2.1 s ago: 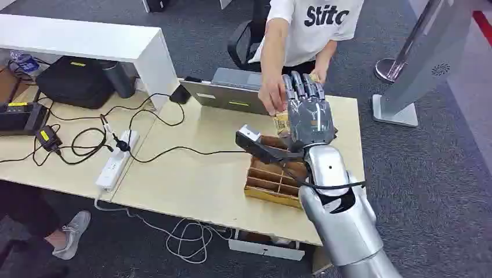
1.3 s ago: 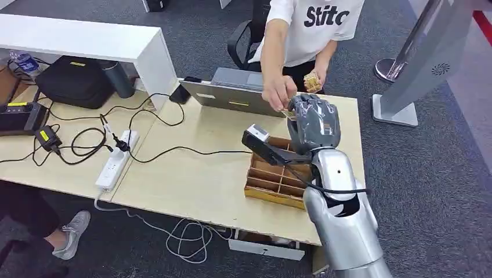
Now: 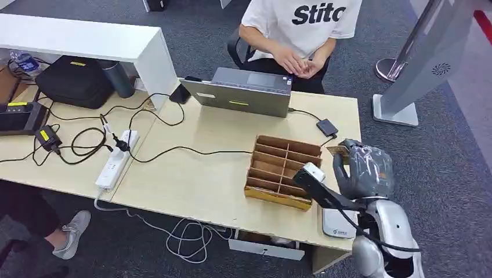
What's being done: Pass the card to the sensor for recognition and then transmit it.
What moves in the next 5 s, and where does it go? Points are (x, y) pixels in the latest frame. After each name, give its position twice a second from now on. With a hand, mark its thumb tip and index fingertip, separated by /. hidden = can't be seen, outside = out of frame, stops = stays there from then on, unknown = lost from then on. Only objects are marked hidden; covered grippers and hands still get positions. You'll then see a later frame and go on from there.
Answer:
yellow printed card: (339, 152) (343, 178) (343, 197) (352, 200) (353, 206) (344, 183) (304, 148) (245, 118) (234, 104) hidden hidden
robot hand: (337, 155)/(343, 146) (342, 181)/(346, 173) (342, 200)/(345, 191) (350, 204)/(355, 196) (350, 211)/(356, 201) (342, 188)/(347, 177) (303, 153)/(306, 142) (245, 123)/(244, 110) (232, 125)/(232, 99) (244, 155)/(240, 119) (259, 189)/(251, 146)
human hand on the left: (304, 63)/(301, 73) (305, 64)/(303, 74) (306, 65)/(302, 75) (304, 67)/(300, 77) (304, 68)/(300, 78) (302, 50)/(299, 63) (279, 61)/(274, 78) (242, 98)/(234, 119) (239, 96)/(229, 108) (258, 82)/(250, 93) (280, 69)/(274, 79)
human hand on the right: (304, 62)/(298, 74) (304, 62)/(298, 75) (304, 64)/(299, 76) (303, 66)/(298, 77) (303, 66)/(298, 78) (300, 67)/(298, 76) (299, 68)/(299, 76) (302, 69)/(300, 77) (300, 69)/(299, 77) (297, 68)/(294, 76) (293, 67)/(289, 74)

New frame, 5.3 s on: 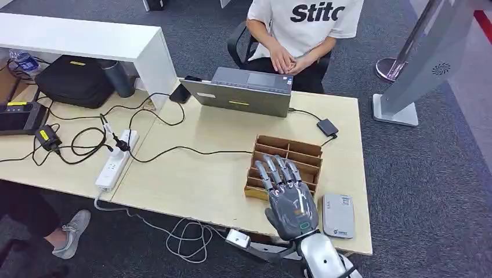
robot hand: (268, 210)/(258, 162) (284, 210)/(281, 161) (300, 210)/(304, 162) (302, 212)/(313, 166) (296, 214)/(310, 167) (289, 218)/(301, 171) (288, 220)/(298, 174) (289, 218)/(300, 171) (291, 215)/(302, 169) stops
human hand on the left: (293, 61)/(289, 71) (293, 61)/(289, 72) (294, 62)/(290, 72) (294, 62)/(291, 72) (294, 62)/(291, 72) (294, 62)/(291, 72) (294, 62)/(291, 72) (306, 67)/(306, 76) (317, 72)/(321, 81) (314, 66)/(314, 76) (307, 54)/(303, 66)
human hand on the right: (291, 67)/(286, 74) (291, 67)/(286, 74) (292, 68)/(287, 75) (292, 68)/(288, 75) (292, 68)/(288, 75) (292, 68)/(288, 75) (292, 68)/(288, 75) (294, 69)/(291, 77) stops

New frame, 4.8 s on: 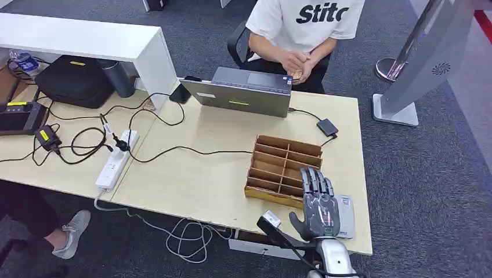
thin tan card: hidden hidden hidden (301, 183) (291, 156) (281, 128) (280, 105) (286, 86) (292, 68) hidden hidden
robot hand: (292, 214)/(302, 170) (296, 211)/(303, 178) (301, 204)/(306, 189) (302, 188)/(306, 178) (295, 158)/(299, 147) (287, 128)/(291, 117) (288, 117)/(297, 103) (294, 119)/(312, 100) (300, 121)/(326, 97) outside outside
human hand on the left: (306, 58)/(301, 71) (309, 53)/(304, 64) (310, 53)/(305, 65) (309, 57)/(299, 72) (308, 71)/(287, 90) (308, 84)/(275, 109) (304, 83)/(273, 106) (298, 73)/(279, 89) (292, 62)/(284, 72) (294, 59)/(289, 68) (298, 58)/(294, 68)

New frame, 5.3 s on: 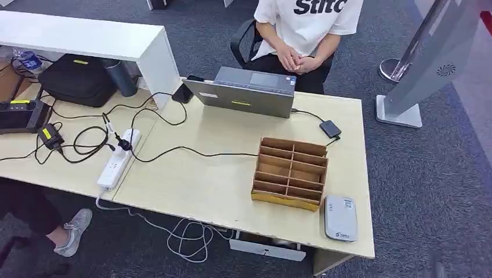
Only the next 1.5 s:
human hand on the left: (301, 58)/(297, 68) (292, 49)/(288, 59) (284, 41)/(279, 50) (278, 35)/(271, 42)
human hand on the right: (298, 61)/(294, 71) (289, 53)/(284, 62) (281, 44)/(275, 54) (274, 38)/(268, 47)

